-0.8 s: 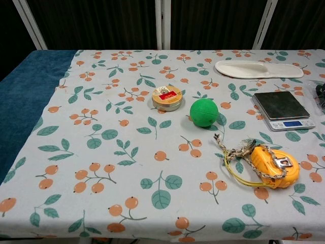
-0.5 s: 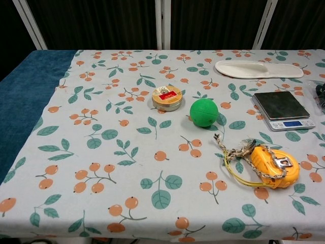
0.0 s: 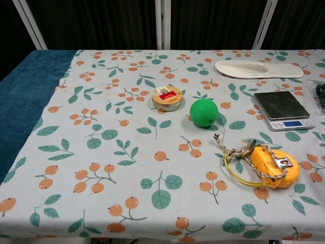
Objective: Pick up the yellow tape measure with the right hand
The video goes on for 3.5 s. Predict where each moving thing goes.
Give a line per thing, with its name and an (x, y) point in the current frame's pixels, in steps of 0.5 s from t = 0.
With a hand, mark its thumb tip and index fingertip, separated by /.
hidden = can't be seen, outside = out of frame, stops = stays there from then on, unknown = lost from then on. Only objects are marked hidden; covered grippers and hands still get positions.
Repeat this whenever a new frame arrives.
yellow tape measure: (275, 166) (275, 166) (273, 164) (273, 163) (286, 116) (293, 89) (291, 93) (291, 99)
right robot hand: outside (324, 180)/(277, 129) (279, 188)/(236, 136) (275, 188)/(252, 165) (284, 137)/(264, 116) (288, 106)/(272, 87) (287, 109)/(272, 92) (287, 114)/(273, 98)

